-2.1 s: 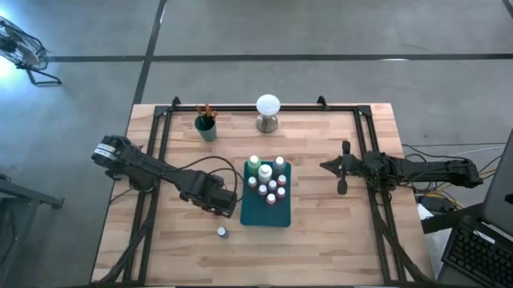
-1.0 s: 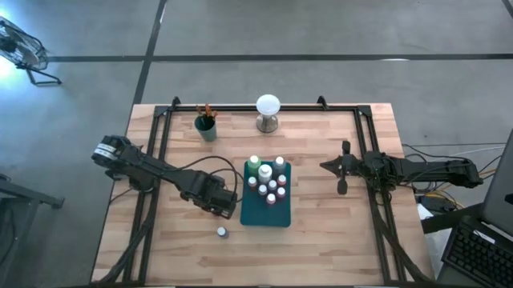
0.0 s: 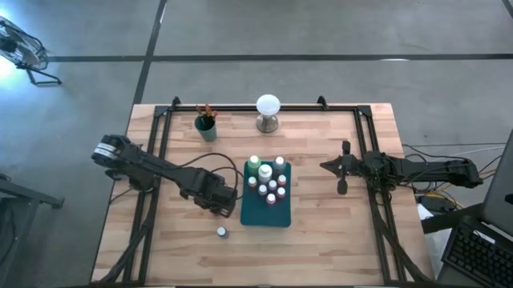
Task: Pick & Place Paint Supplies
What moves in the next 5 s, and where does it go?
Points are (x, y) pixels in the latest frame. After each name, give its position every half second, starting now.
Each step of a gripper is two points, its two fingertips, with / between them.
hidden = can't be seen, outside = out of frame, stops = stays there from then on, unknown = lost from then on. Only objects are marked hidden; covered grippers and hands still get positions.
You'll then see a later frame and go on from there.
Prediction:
small red paint bottle: (218, 210) (224, 203) (231, 194) (238, 194) hidden hidden hidden hidden hidden (252, 194) hidden
robot's left gripper: (210, 206)/(216, 208) (212, 197)/(218, 201) (220, 185)/(226, 189) (234, 185)/(239, 190) (245, 192)/(250, 197) (248, 189)/(252, 194) stops

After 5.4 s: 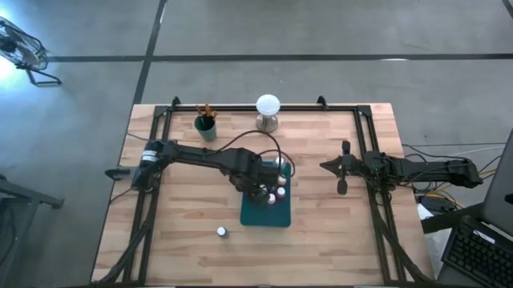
robot's left gripper: (242, 187)/(250, 195) (234, 195)/(241, 204) (223, 210)/(230, 219) (212, 229)/(219, 239) (213, 230)/(222, 240) (213, 224)/(224, 232) (215, 226)/(226, 234) stops

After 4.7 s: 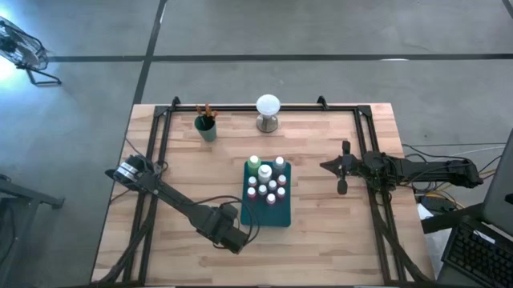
robot's left gripper: (217, 228)/(226, 235) (219, 228)/(226, 233) (220, 228)/(225, 232) (220, 222)/(226, 226) (227, 205)/(233, 209) (250, 208)/(254, 213) (249, 207)/(253, 213) (251, 202)/(254, 208) (250, 203)/(254, 208) (250, 201)/(257, 210) (248, 196)/(256, 205)

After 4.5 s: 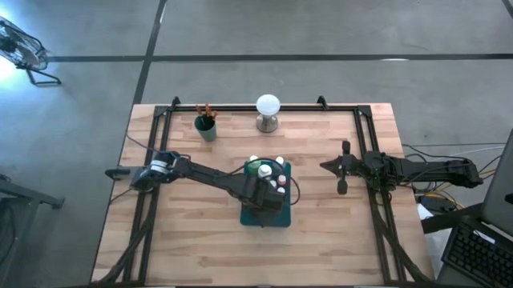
robot's left gripper: (250, 200)/(257, 210) (248, 196)/(256, 205) (243, 181)/(246, 194) (226, 164)/(226, 164) (211, 153)/(211, 153) (209, 170)/(209, 170) (200, 185)/(200, 185) stops

